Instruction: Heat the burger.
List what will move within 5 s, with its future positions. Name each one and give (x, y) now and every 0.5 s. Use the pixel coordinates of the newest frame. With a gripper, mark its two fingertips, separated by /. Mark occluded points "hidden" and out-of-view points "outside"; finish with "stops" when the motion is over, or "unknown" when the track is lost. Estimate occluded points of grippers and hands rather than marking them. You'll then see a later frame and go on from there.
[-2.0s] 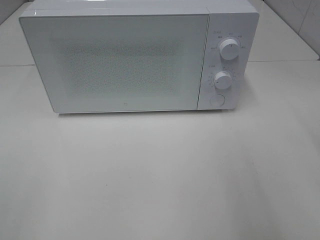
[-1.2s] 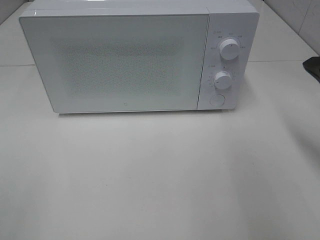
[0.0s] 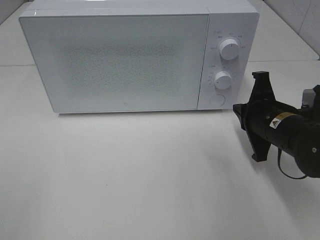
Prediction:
white microwave door: (120, 64) (120, 64) (120, 64) (120, 64) (119, 68) (116, 75) (101, 94) (83, 105) (76, 110) stops
right gripper: (234, 106)/(234, 109) (225, 104)/(225, 108) (219, 102)/(220, 106) (216, 100)/(217, 104) (214, 99)/(215, 103) (213, 99)/(213, 103) (213, 98)/(213, 103) (213, 98)/(213, 103) (214, 99)/(215, 103) (216, 101)/(218, 105) (220, 104)/(222, 107)

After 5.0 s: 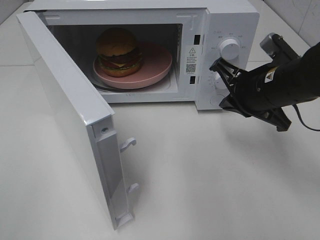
right gripper: (220, 104)/(222, 107) (232, 115)/(235, 118) (244, 125)/(248, 129) (252, 132)/(256, 136) (252, 133)/(256, 138) (260, 130)/(261, 138) (273, 114)/(263, 145) (267, 120)/(259, 152) (246, 115)/(240, 147) (208, 95)/(207, 126) (171, 85)/(173, 113)

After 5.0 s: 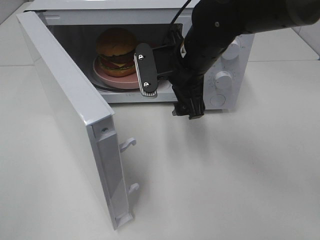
burger: (119, 53) (119, 53) (119, 53) (119, 53) (119, 53) (120, 52) (120, 54) (120, 57) (118, 65) (114, 64) (114, 63)
pink plate: (133, 65) (133, 65) (133, 65) (133, 65) (133, 65) (135, 65) (136, 66) (137, 69) (138, 74) (134, 74) (134, 74)
right gripper: (171, 85)/(173, 113) (152, 77)/(154, 103) (138, 74)/(141, 97) (134, 76)/(135, 98) (134, 80)/(135, 97) (134, 83)/(135, 91) (135, 85)/(136, 90) (137, 87)/(138, 92) (141, 93)/(142, 97) (148, 95)/(149, 100) (157, 98)/(158, 103)

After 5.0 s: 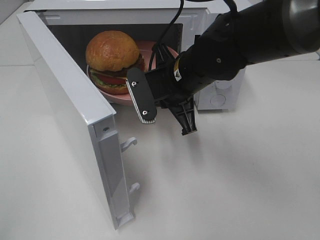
burger: (114, 63) (122, 69) (145, 76) (187, 78) (221, 87) (259, 99) (311, 102) hidden hidden hidden hidden
pink plate: (134, 74) (142, 78) (166, 89) (207, 99) (242, 115) (278, 125) (316, 127) (318, 124) (319, 122) hidden (319, 133)
right gripper: (157, 98)/(158, 103) (168, 106)/(170, 111) (195, 119)/(197, 124) (236, 132)/(237, 137) (274, 149)/(275, 155) (311, 161)/(312, 166) outside outside outside outside outside

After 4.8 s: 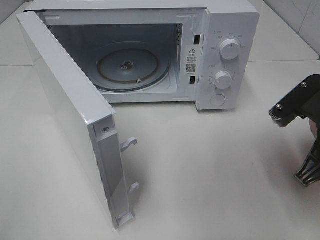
pink plate: (319, 133) hidden hidden (319, 171) stops
right gripper: outside outside (317, 179)/(315, 184) (316, 175)/(312, 181) (298, 153)/(291, 167) (292, 143)/(279, 160) outside outside outside outside outside

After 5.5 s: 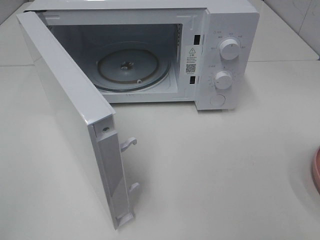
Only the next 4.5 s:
white microwave door: (76, 110) (76, 110) (76, 110) (76, 110) (76, 110) (76, 110) (76, 110) (91, 98) (116, 75) (119, 67)
left gripper: outside outside outside outside outside outside (9, 62)/(11, 69) (44, 56)/(46, 62) (71, 52)/(72, 59) (94, 49)/(95, 56)

